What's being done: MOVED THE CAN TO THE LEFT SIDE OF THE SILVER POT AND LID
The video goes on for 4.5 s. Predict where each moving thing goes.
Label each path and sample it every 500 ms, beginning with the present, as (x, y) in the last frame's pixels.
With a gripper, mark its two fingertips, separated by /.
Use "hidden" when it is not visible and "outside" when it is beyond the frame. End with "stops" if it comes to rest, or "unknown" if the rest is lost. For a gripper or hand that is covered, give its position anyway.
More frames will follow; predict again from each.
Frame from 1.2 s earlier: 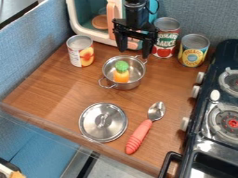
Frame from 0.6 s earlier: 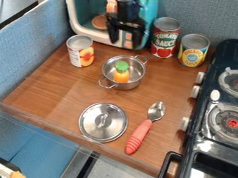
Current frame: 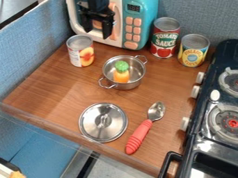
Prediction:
peach can: (80, 51) (81, 50) (81, 50) (81, 50) (81, 49) (81, 49) (80, 51) (77, 56) (69, 67) (68, 76)
black robot gripper: (88, 32)/(106, 38) (80, 40)/(98, 47) (77, 32)/(95, 39) (74, 24)/(93, 31) (71, 24)/(91, 29) (71, 27)/(91, 32) (73, 37)/(94, 42) (71, 47)/(93, 52) (63, 54)/(85, 59) (63, 63)/(84, 67)

